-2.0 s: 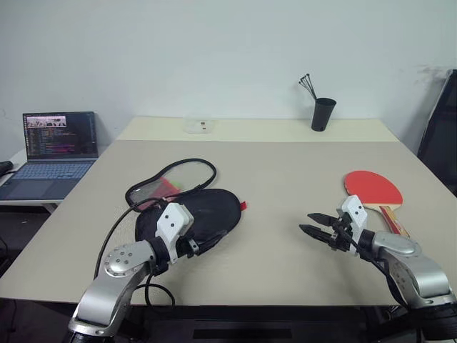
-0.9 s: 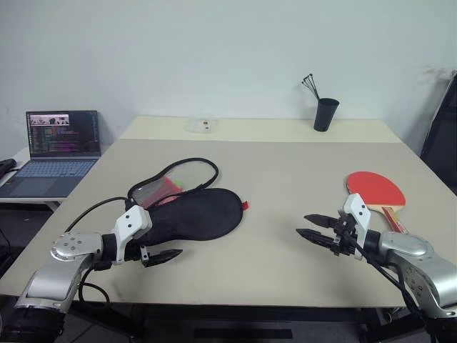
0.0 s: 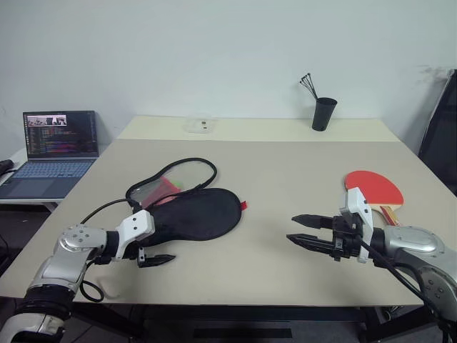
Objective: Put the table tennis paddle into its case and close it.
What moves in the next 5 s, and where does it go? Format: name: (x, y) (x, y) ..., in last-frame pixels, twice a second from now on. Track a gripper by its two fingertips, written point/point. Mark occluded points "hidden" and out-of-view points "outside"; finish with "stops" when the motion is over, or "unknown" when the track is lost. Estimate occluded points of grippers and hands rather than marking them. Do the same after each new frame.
red and black paddle case: (184, 202) (182, 205) (217, 197) (235, 195) (239, 195) (239, 195) (239, 195) (239, 195) (246, 201) (253, 207) (252, 207)
green zipper pull charm: (174, 185) (171, 186) (190, 189) (205, 183) (208, 182) (208, 182) (208, 182) (208, 182) (214, 183) (218, 184) (218, 184)
left gripper: (176, 257)/(166, 236) (172, 245)/(170, 242) (250, 214)/(247, 212) (268, 209)/(255, 198) (228, 203)/(215, 186) (203, 200)/(190, 182) (199, 205)/(187, 186) (200, 205)/(187, 186) (214, 214)/(205, 193) (216, 214)/(208, 192) (218, 216)/(211, 194)
right gripper: (286, 236)/(291, 219) (296, 225)/(302, 209) (300, 221)/(308, 207) (302, 224)/(310, 210) (291, 215)/(302, 201) (269, 215)/(286, 199) (254, 219)/(270, 206) (257, 217)/(264, 210) (295, 212)/(297, 209) (301, 217)/(304, 214) (316, 208)/(336, 202)

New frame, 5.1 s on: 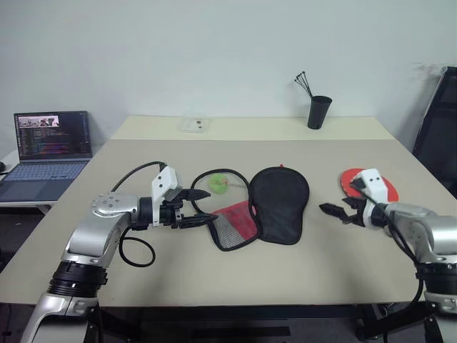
red table tennis paddle: (376, 197) (376, 197) (368, 194) (369, 194) (362, 183) (317, 169) (283, 187) (277, 194) stops
left gripper: (218, 217)/(211, 194) (239, 209)/(233, 185) (253, 201)/(248, 176) (251, 202)/(246, 176) (239, 207)/(233, 182) (215, 213)/(206, 190) (213, 214)/(204, 191) (215, 214)/(206, 192) (214, 215)/(205, 193) (202, 216)/(194, 200) (191, 214)/(187, 207)
right gripper: (319, 206)/(342, 199) (365, 198)/(386, 192) (365, 204)/(387, 201) (365, 208)/(386, 205) (363, 200)/(376, 198) (318, 190)/(331, 187) (283, 207)/(296, 203) (275, 210)/(289, 207) (265, 203)/(285, 201) (265, 204)/(288, 194) (283, 215)/(299, 194)

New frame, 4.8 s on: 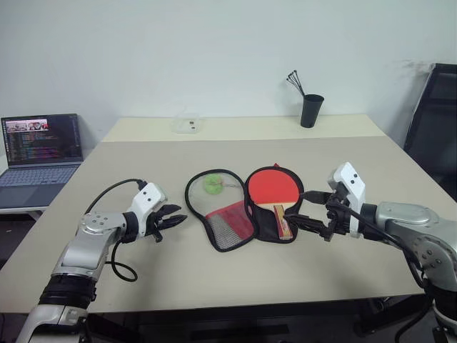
red table tennis paddle: (276, 196) (280, 196) (284, 197) (277, 197) (275, 197) (275, 197) (273, 197) (264, 204) (258, 216) (264, 224) (270, 232)
red and black paddle case: (247, 207) (251, 207) (268, 201) (274, 201) (274, 202) (274, 202) (272, 201) (264, 209) (258, 223) (265, 233) (271, 242)
green zipper pull charm: (214, 184) (219, 184) hidden hidden hidden (214, 184) (212, 184) (213, 184) (217, 187) (222, 192) (226, 198)
left gripper: (188, 217)/(181, 207) (197, 211)/(194, 208) (236, 190)/(234, 187) (265, 179)/(264, 177) (251, 181)/(250, 179) (235, 185)/(234, 183) (220, 199)/(219, 197) (216, 224)/(215, 222) (217, 248)/(216, 245) (217, 254)/(216, 250) (216, 259)/(216, 256)
right gripper: (283, 217)/(299, 195) (283, 213)/(299, 192) (297, 217)/(313, 196) (312, 210)/(332, 193) (305, 208)/(325, 197) (289, 210)/(309, 204) (285, 210)/(294, 207) (278, 218)/(282, 215) (272, 232)/(276, 229) (279, 243)/(283, 240) (286, 254)/(290, 250)

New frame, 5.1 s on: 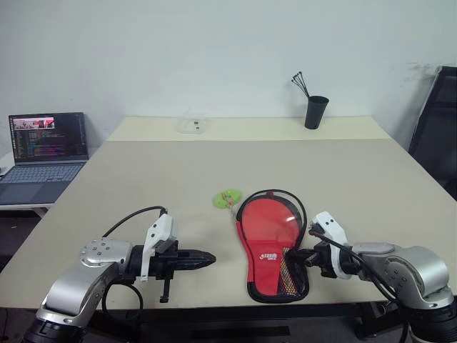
green zipper pull charm: (227, 199) (226, 199) (226, 199) (226, 199) (226, 199) (228, 197) (229, 195) (233, 188) (251, 186) hidden hidden
left gripper: (216, 260)/(216, 257) (216, 257)/(216, 253) (216, 245)/(212, 241) (224, 205)/(207, 193) (228, 203)/(210, 191) (230, 204)/(216, 194) (229, 201)/(222, 196) (232, 192)/(230, 189) (249, 189)/(247, 186) (271, 188)/(270, 185) (291, 191)/(287, 184)
right gripper: (288, 257)/(291, 252) (290, 257)/(301, 245) (283, 253)/(299, 235) (258, 232)/(275, 215) (251, 230)/(269, 213) (251, 231)/(269, 215) (251, 232)/(270, 216) (251, 235)/(270, 219) (248, 242)/(268, 224) (250, 248)/(269, 231) (249, 251)/(268, 233)

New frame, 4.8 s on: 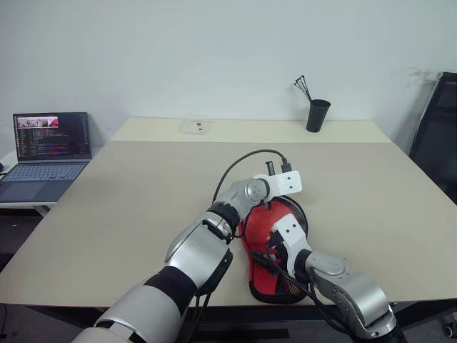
green zipper pull charm: hidden hidden hidden (288, 192) (288, 192) (288, 192) (288, 192) (288, 192) (294, 192) (308, 207) (323, 227)
left gripper: (286, 189)/(284, 186) (300, 195)/(292, 180) (314, 202)/(300, 175) (296, 193)/(277, 174) (258, 188)/(239, 174) (259, 204)/(245, 184) (274, 224)/(263, 200) (280, 234)/(270, 209) (284, 232)/(273, 208) (286, 233)/(275, 209) (289, 234)/(278, 209)
right gripper: (250, 251)/(269, 234) (248, 250)/(267, 233) (246, 250)/(265, 232) (256, 249)/(276, 232) (277, 210)/(297, 200) (285, 189)/(303, 183) (285, 192)/(301, 187) (286, 193)/(296, 189) (295, 194)/(297, 191) (310, 208)/(313, 205) (326, 228)/(328, 225)

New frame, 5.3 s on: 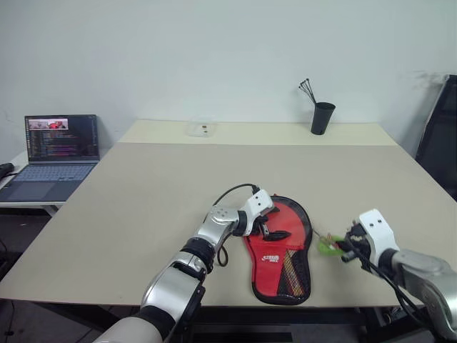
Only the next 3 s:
green zipper pull charm: (331, 246) (328, 283) (319, 312) (309, 333) (308, 326) (300, 319) (292, 323)
left gripper: (291, 234)/(280, 209) (295, 237)/(283, 212) (296, 237)/(285, 212) (296, 237)/(285, 212) (296, 237)/(285, 212) (280, 234)/(269, 209) (243, 225)/(229, 204)
right gripper: (336, 245)/(338, 242) (330, 281)/(332, 278) (325, 310)/(327, 308) (319, 334)/(323, 330) (320, 314)/(332, 304) (309, 219)/(319, 209) (306, 203)/(315, 194)

